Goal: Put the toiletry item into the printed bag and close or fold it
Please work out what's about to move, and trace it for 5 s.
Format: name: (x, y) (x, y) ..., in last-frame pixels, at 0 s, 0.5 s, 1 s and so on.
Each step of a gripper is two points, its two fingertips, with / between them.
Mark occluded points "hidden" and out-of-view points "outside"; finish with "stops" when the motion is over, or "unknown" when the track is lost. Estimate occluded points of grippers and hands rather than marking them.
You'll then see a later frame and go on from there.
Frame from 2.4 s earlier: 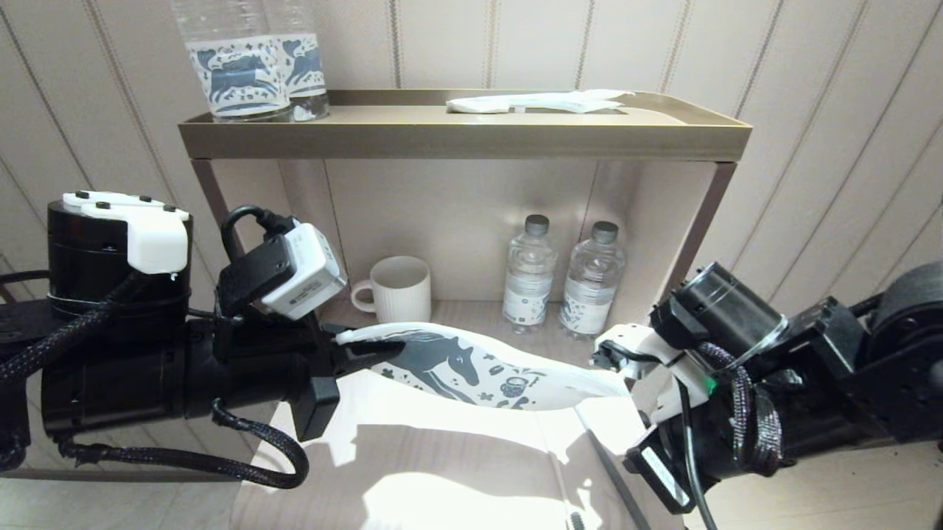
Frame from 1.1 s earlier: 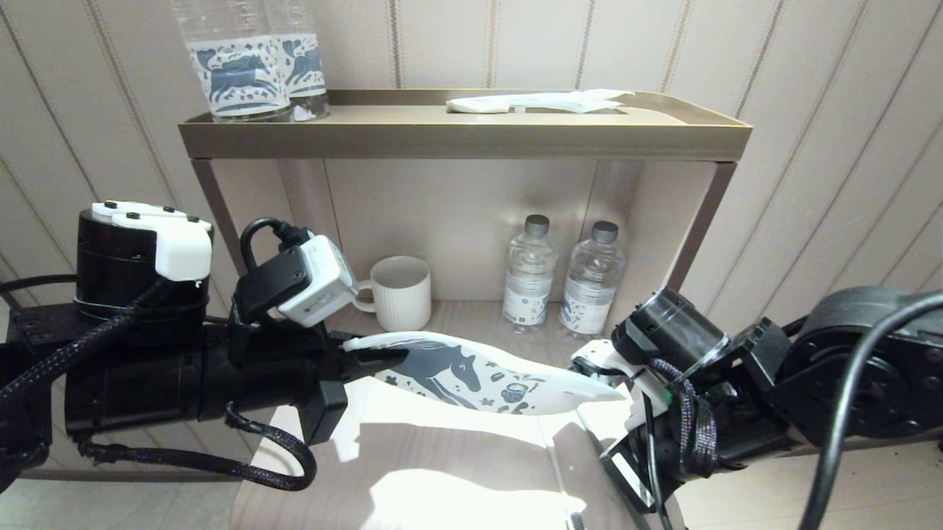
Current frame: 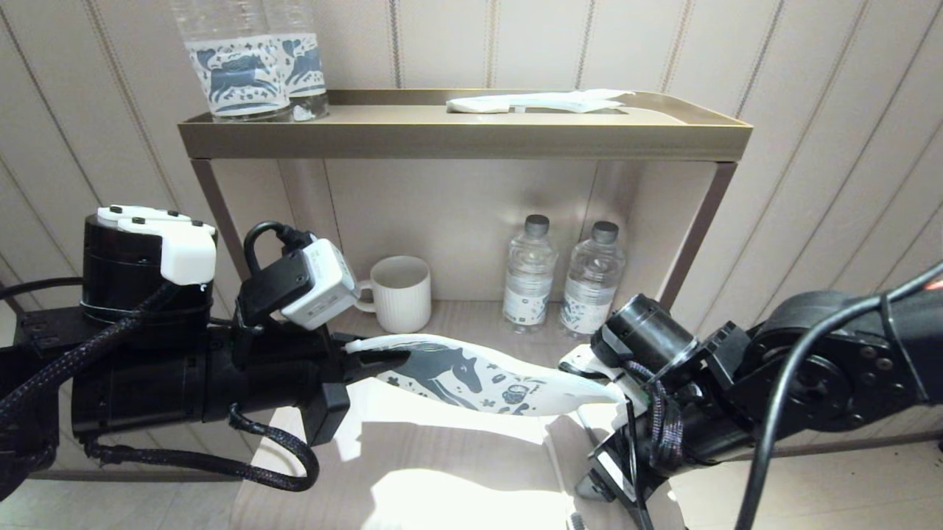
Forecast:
white bag with blue horse print: (480, 375) (480, 380) (480, 381) (481, 383) (479, 399) (463, 390) (491, 399) (502, 407) stops
grey toothbrush: (614, 471) (614, 470) (613, 470) (615, 466) (677, 405) (758, 398) (741, 495) (710, 517) (682, 502) (677, 496) (690, 495)
robot's left gripper: (406, 349)/(407, 351) (407, 352)/(408, 355) (407, 355)/(408, 357) (409, 355)/(410, 357) (417, 363)/(418, 366) (432, 356)/(432, 359) (458, 365)/(459, 368) (458, 370)/(459, 372) stops
robot's right gripper: (579, 490)/(625, 443) (593, 480)/(618, 454) (609, 477)/(612, 474) (608, 464)/(610, 462) (680, 413)/(683, 410) (793, 397)/(794, 392) outside/(785, 524) outside (702, 517)/(703, 513) (691, 513)/(693, 509) (722, 522)/(723, 518)

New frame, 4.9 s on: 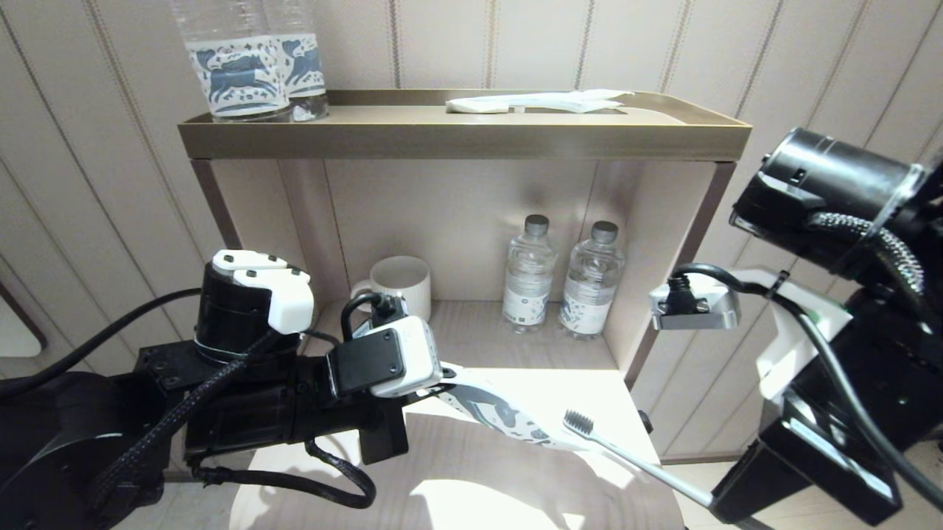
white bag with blue horse print: (501, 414) (501, 415) (502, 417) (504, 418) (503, 419) (502, 420) (506, 425) (520, 440) (534, 453) (541, 464) (542, 474)
grey toothbrush: (693, 492) (682, 504) (671, 511) (661, 502) (665, 505) (668, 506) (648, 490) (634, 482) (635, 498) (611, 492) (601, 490)
robot's left gripper: (455, 375)/(456, 377) (455, 377)/(455, 379) (453, 381)/(454, 383) (452, 383)/(453, 385) (456, 382)/(456, 384) (454, 382)/(455, 385) (459, 384)/(459, 387) (465, 397)/(466, 400) (477, 408)/(478, 410) (480, 411)/(480, 414) (486, 413)/(486, 416)
robot's right gripper: (716, 511)/(717, 507) outside outside/(693, 526) (683, 518)/(684, 514) outside (688, 523)/(689, 518) (661, 504)/(663, 500) (649, 497)/(650, 493) (674, 515)/(675, 510) (625, 505)/(627, 500) (609, 500)/(611, 495)

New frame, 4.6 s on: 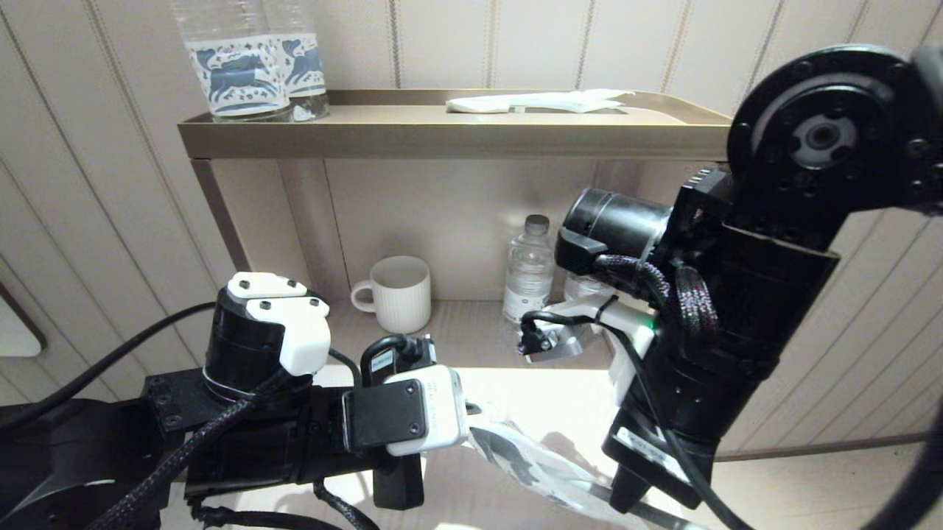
white bag with blue horse print: (542, 468) (543, 476) (554, 476) (557, 473) (557, 470) (552, 457) (554, 455) (553, 445) (553, 433) (558, 450) (564, 473)
grey toothbrush: (606, 492) (599, 490) (588, 486) (584, 479) (584, 476) (578, 463) (578, 462) (573, 451) (568, 439) (583, 459) (601, 484)
robot's left gripper: (480, 412)/(481, 415) (486, 413)/(487, 416) (485, 418)/(486, 421) (484, 420)/(485, 423) (483, 426)/(483, 429) (481, 429)/(482, 432) (481, 428)/(481, 431) (481, 428)/(481, 431) (481, 433)/(481, 436) stops
robot's right gripper: (616, 504)/(617, 500) (611, 499)/(613, 494) (586, 491)/(588, 486) (574, 482)/(575, 478) (580, 482)/(582, 478) (575, 469)/(577, 465) (573, 472)/(578, 462) (556, 488)/(586, 430) (552, 481)/(592, 406) (566, 482)/(608, 396) (582, 467)/(625, 379)

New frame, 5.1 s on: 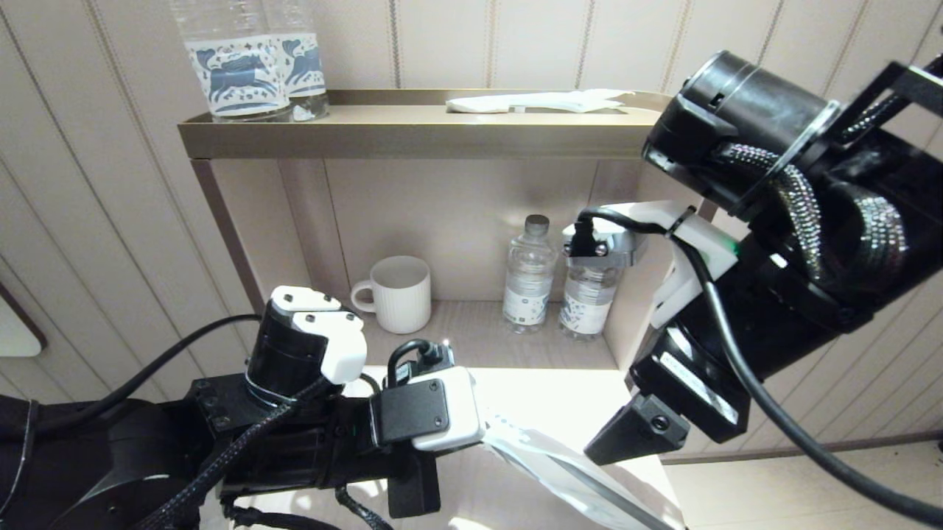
white bag with blue horse print: (566, 478) (538, 421) (517, 427) (501, 416) (511, 413) (512, 415) (511, 413) (510, 412) (529, 416) (578, 431) (626, 445)
grey toothbrush: (606, 490) (610, 432) (543, 409) (519, 388) (530, 396) (534, 399) (530, 399) (525, 399) (523, 399) hidden hidden
robot's left gripper: (488, 427)/(488, 429) (494, 392)/(495, 395) (453, 410)/(454, 412) (447, 418)/(449, 419) (451, 404)/(452, 406) (449, 405)/(451, 407) (449, 404)/(451, 406) (450, 405)/(451, 407) (450, 405)/(451, 407) (480, 396)/(481, 398) (526, 406)/(527, 408)
robot's right gripper: (588, 459)/(632, 374) (608, 449)/(652, 371) (622, 429)/(660, 383) (662, 417)/(664, 415) (652, 391)/(654, 390) (648, 396)/(651, 395) (631, 395)/(633, 393) (601, 390)/(603, 389) (624, 378)/(626, 377) (654, 356)/(655, 354) (637, 365)/(638, 363)

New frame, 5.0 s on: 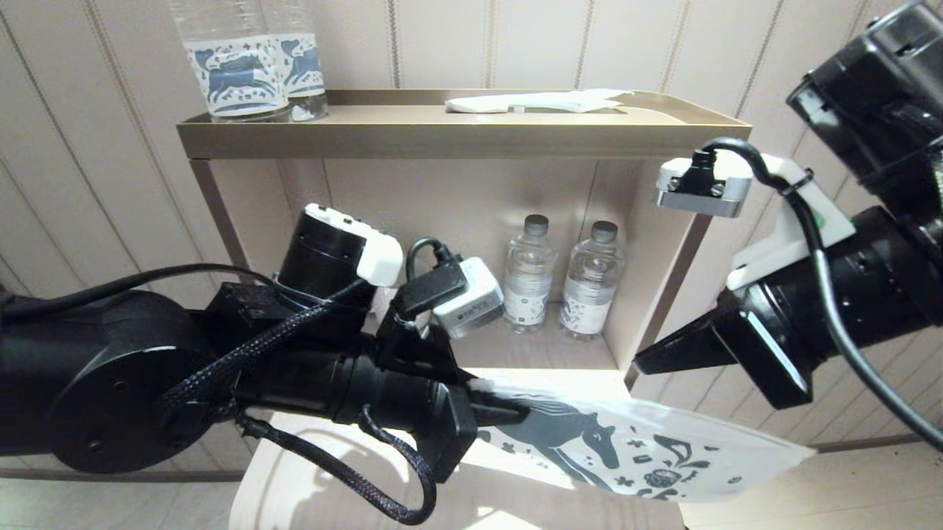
white bag with blue horse print: (626, 445) (626, 474) (626, 504) (610, 488) (606, 475) stops
robot's left gripper: (526, 406)/(527, 408) (580, 453)/(582, 456) (581, 473)/(583, 476) (537, 436)/(538, 439) (527, 425)/(528, 428) stops
robot's right gripper: (637, 365)/(638, 363) (623, 364)/(624, 362) (609, 373)/(611, 371) (639, 388)/(641, 385) (649, 412)/(654, 400) (654, 412)/(655, 409) (655, 447)/(663, 418) (671, 497)/(686, 413) outside/(713, 457) outside/(705, 478) (691, 511)/(692, 506)

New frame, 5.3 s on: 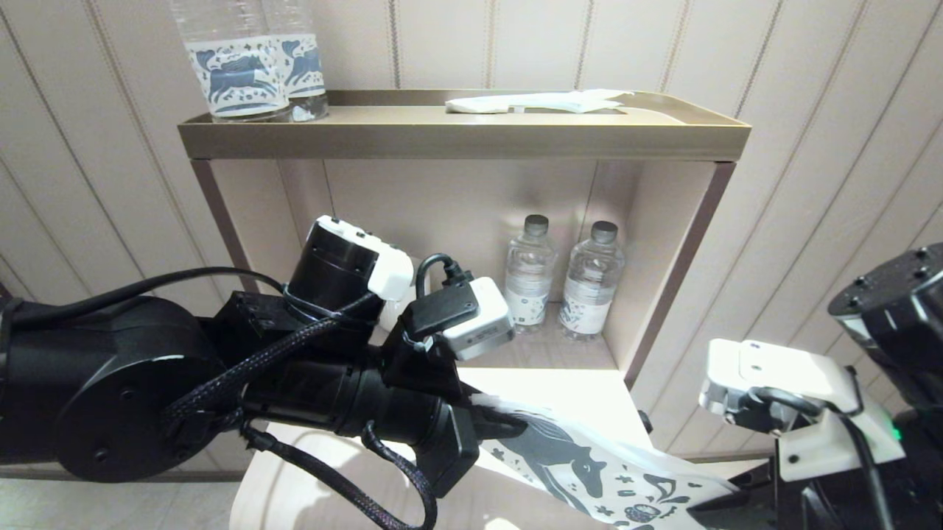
white bag with blue horse print: (600, 468) (597, 458) (593, 445) (586, 437) (585, 436) (589, 435) (591, 442) (589, 444) (583, 451) (578, 458) (575, 462)
robot's left gripper: (523, 420)/(526, 425) (501, 397)/(526, 463) (505, 363)/(537, 453) (513, 358)/(545, 460) (513, 345)/(544, 453) (520, 344)/(553, 451) (521, 344)/(554, 449) (508, 332)/(535, 426) (507, 330)/(534, 424) (509, 346)/(527, 410) (518, 383)/(519, 385)
robot's right gripper: (691, 511)/(691, 506) (692, 501)/(693, 496) (686, 506)/(687, 500) (678, 502)/(678, 496) (679, 511)/(679, 506) (673, 509)/(673, 503) (675, 528)/(675, 521) outside outside stops

